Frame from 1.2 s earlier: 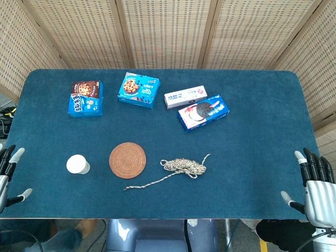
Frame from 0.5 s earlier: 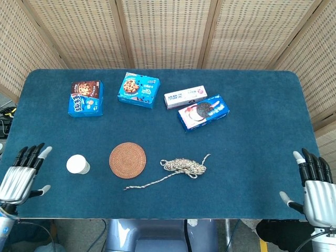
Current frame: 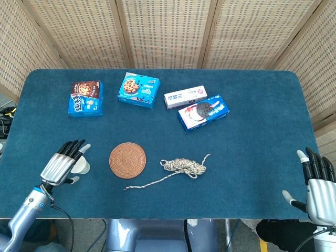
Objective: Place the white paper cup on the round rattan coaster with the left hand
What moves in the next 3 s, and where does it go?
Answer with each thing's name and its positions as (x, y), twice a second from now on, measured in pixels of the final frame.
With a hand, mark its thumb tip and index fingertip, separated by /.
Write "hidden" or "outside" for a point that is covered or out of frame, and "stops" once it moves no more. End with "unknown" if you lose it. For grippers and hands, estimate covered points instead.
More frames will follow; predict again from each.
white paper cup: (78, 164) (79, 165) (78, 162) (86, 155) (108, 153) (120, 158) (123, 157)
left robot hand: (78, 178)/(89, 145) (79, 176)/(90, 148) (78, 171)/(86, 148) (88, 163)/(94, 142) (108, 161)/(116, 140) (120, 166)/(128, 145) (122, 167)/(133, 140)

